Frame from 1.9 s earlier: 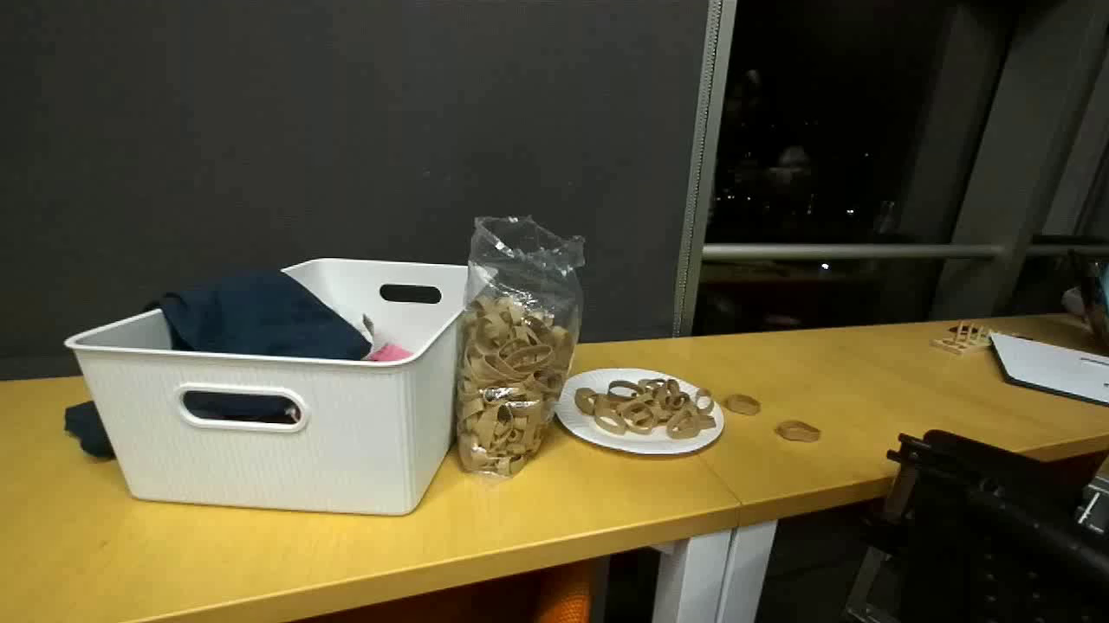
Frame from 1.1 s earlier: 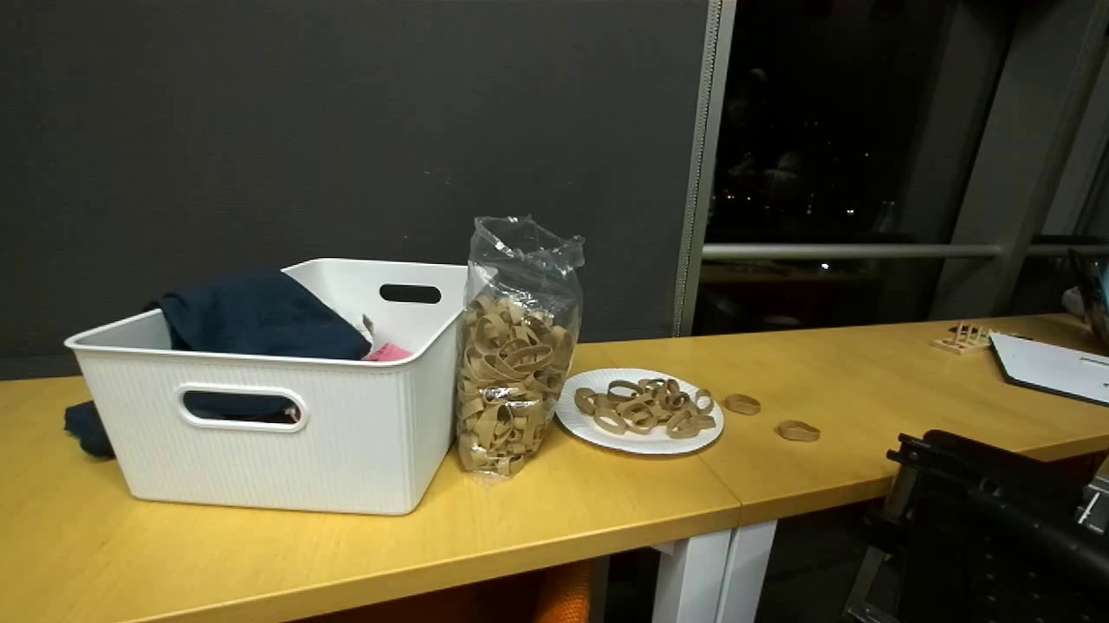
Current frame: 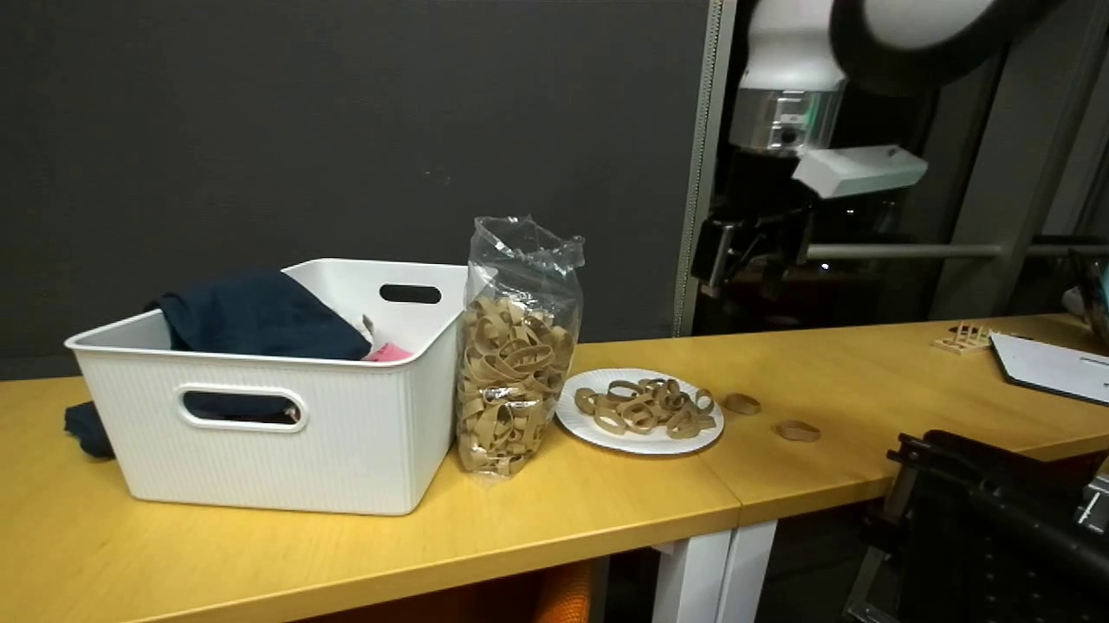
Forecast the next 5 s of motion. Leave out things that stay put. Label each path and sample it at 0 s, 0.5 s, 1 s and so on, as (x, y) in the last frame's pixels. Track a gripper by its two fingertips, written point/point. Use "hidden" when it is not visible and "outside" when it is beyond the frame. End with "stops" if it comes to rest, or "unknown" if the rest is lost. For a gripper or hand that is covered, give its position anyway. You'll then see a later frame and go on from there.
large clump of tan rubber bands: (652, 403) (652, 403) (652, 404) (652, 405) (647, 408) (644, 408) (645, 385) (648, 357) (640, 287) (603, 222) (562, 205)
small clump of tan rubber bands: (643, 414) (643, 414) (642, 415) (641, 417) (634, 420) (630, 418) (636, 396) (646, 369) (639, 300) (604, 236) (563, 219)
gripper: (766, 299)/(715, 315) (707, 340)/(659, 357) (702, 379)/(655, 398) (696, 394)/(652, 413) (678, 400)/(633, 419) (662, 410)/(638, 420) (651, 408)/(648, 409) (657, 354)/(655, 355) (659, 280)/(656, 281) (618, 211)/(615, 211) (566, 181)/(563, 182)

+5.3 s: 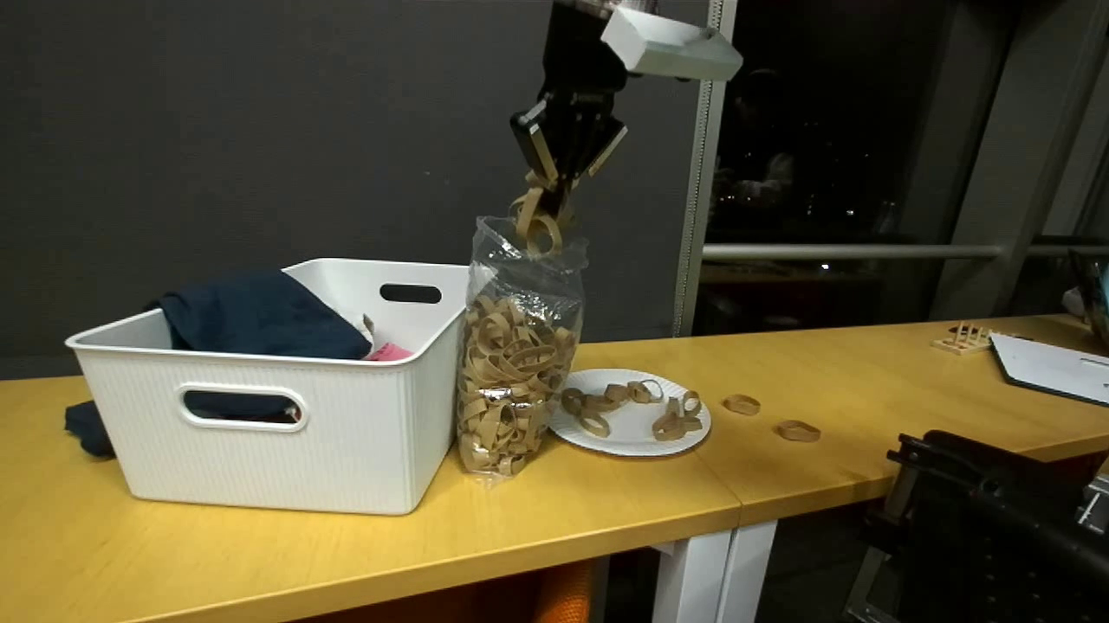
large clump of tan rubber bands: (542, 218) (541, 234) (539, 311) (534, 324) stops
small clump of tan rubber bands: (544, 234) (553, 248) (608, 334) (633, 414) stops
gripper: (554, 207)/(551, 208) (558, 219)/(545, 222) (568, 201)/(521, 208) (593, 171)/(533, 177) (694, 186)/(639, 194) (762, 261)/(710, 272) (729, 327)/(682, 343) (686, 371)/(644, 392) (655, 381)/(615, 404) (641, 387)/(603, 410) (624, 401)/(607, 410)

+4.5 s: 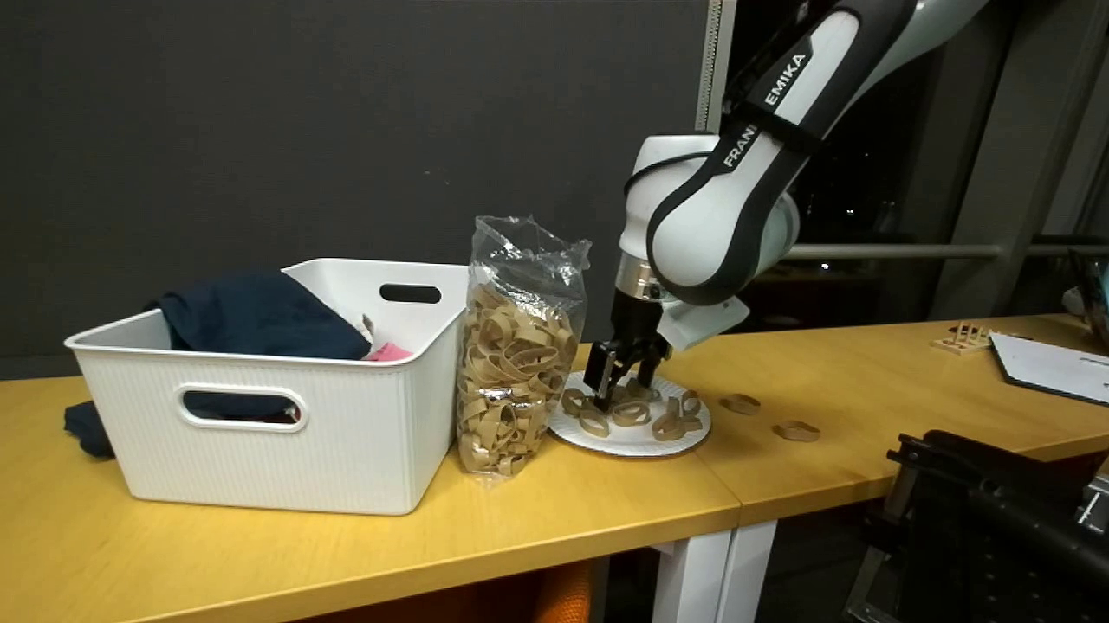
clump of tan rubber bands: (626, 395) (615, 396) (607, 382) (605, 347) (603, 302) (600, 230) (553, 184) (527, 198) (521, 245) (509, 303) (509, 306)
gripper: (642, 387)/(603, 409) (626, 401)/(607, 411) (615, 404)/(613, 405) (605, 371)/(603, 372) (610, 308)/(608, 309) (606, 232)/(603, 233) (556, 188)/(553, 188) (534, 202)/(531, 203) (542, 219)/(532, 221) (560, 208)/(513, 217) (616, 174)/(549, 182)

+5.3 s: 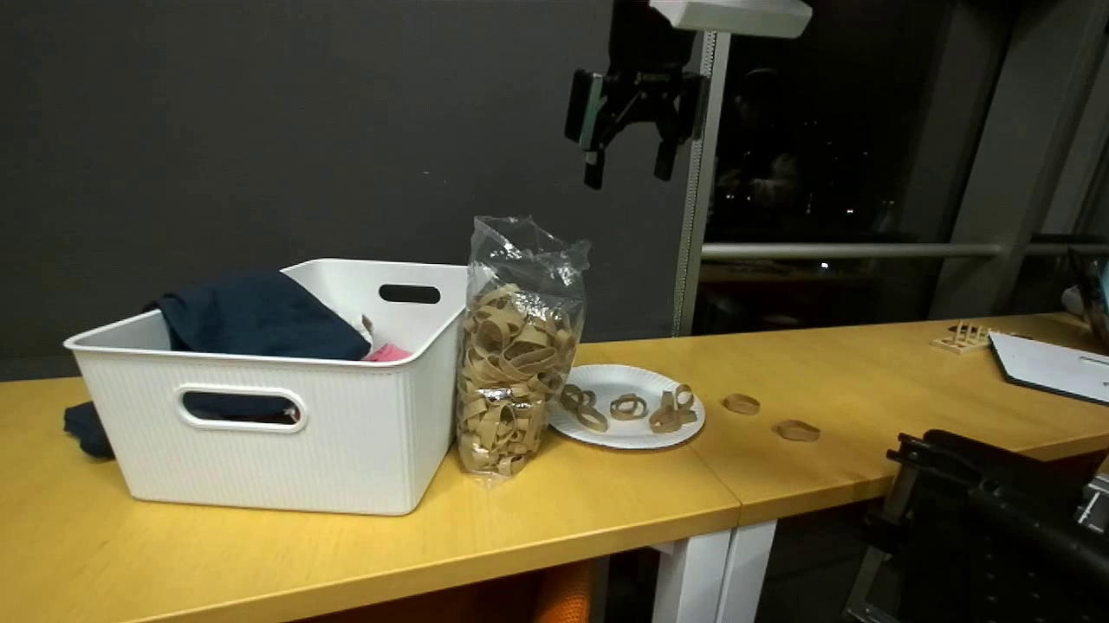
small clump of tan rubber bands: (629, 407) (629, 407) (629, 407) (629, 407) (629, 407) (625, 407) (621, 407) (617, 406) (614, 402) (606, 392) (603, 330)
gripper: (660, 178)/(596, 186) (702, 240)/(643, 252) (700, 304)/(643, 315) (673, 364)/(620, 372) (646, 393)/(597, 402) (639, 395)/(592, 404) (631, 402)/(584, 413) (617, 407)/(595, 412) (606, 406)/(605, 406) (596, 400)/(595, 400) (594, 356)/(592, 356)

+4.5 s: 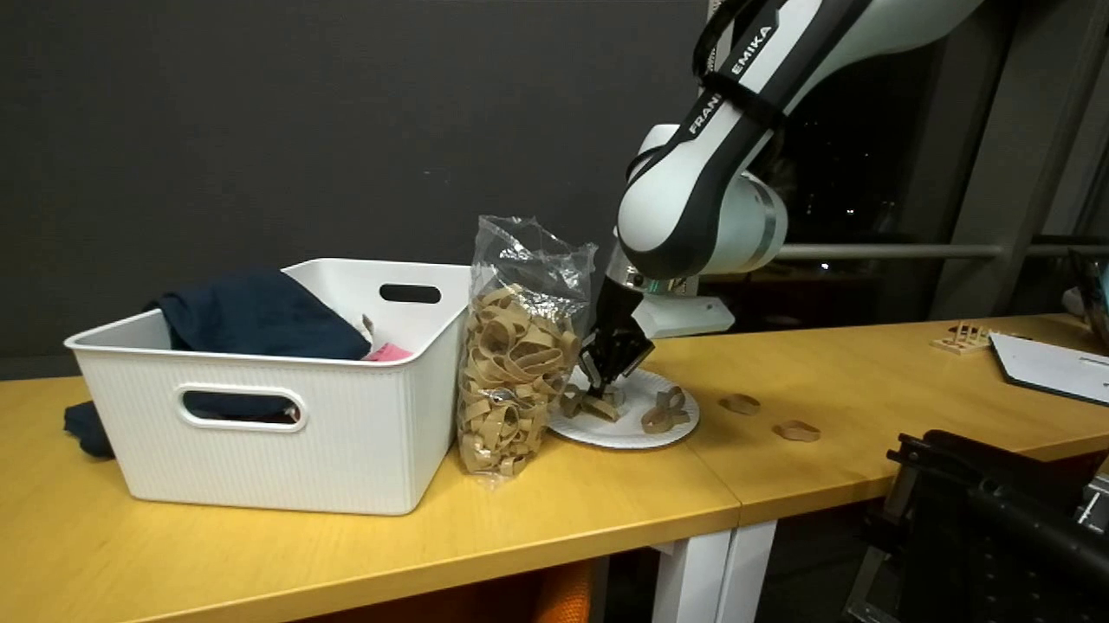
small clump of tan rubber bands: (607, 396) (603, 334) (599, 271) (590, 227) (562, 257) (533, 287) (516, 306) stops
gripper: (597, 401)/(596, 401) (592, 360)/(591, 360) (602, 284)/(600, 284) (578, 220)/(576, 221) (548, 223)/(547, 223) (530, 237)/(512, 239) (540, 198)/(487, 199) (586, 180)/(525, 184) (674, 200)/(616, 207) (749, 250)/(694, 262) (739, 306)/(688, 323)

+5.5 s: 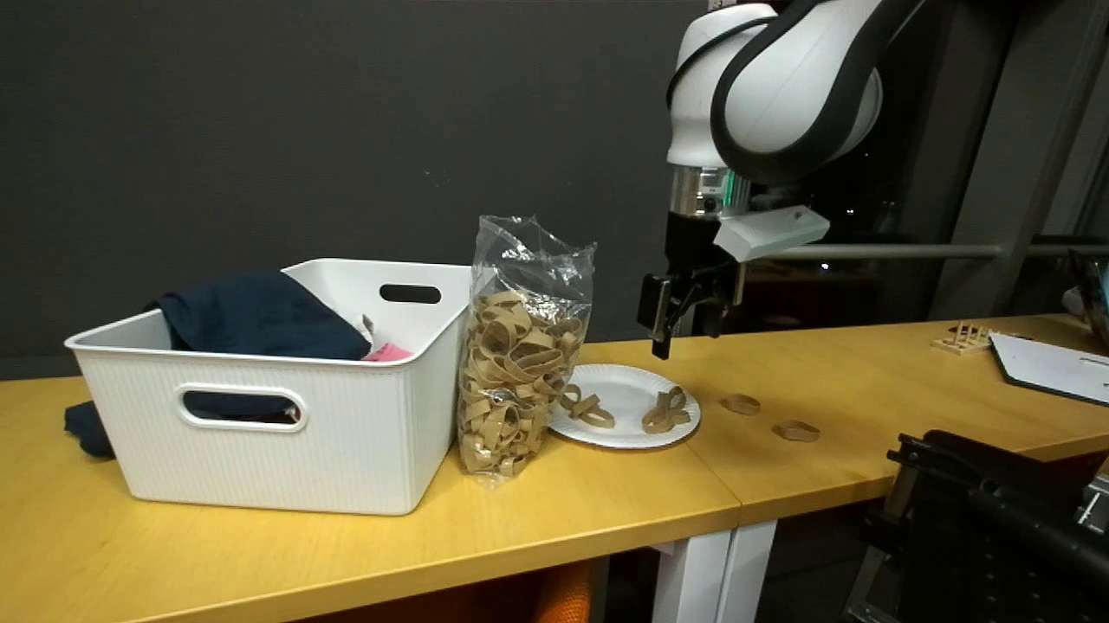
clump of tan rubber bands: (665, 412) (665, 412) (665, 412) (666, 412) (667, 411) (661, 410) (643, 407) (633, 390) (624, 352) (608, 316) (575, 276)
gripper: (710, 337)/(664, 357) (704, 368)/(660, 393) (704, 385)/(665, 412) (684, 389)/(646, 417) (682, 401)/(645, 430) (661, 406)/(641, 422) (645, 411)/(644, 412) (633, 396)/(631, 397) (628, 352)/(626, 353) (610, 302)/(609, 303) (565, 188)/(563, 189)

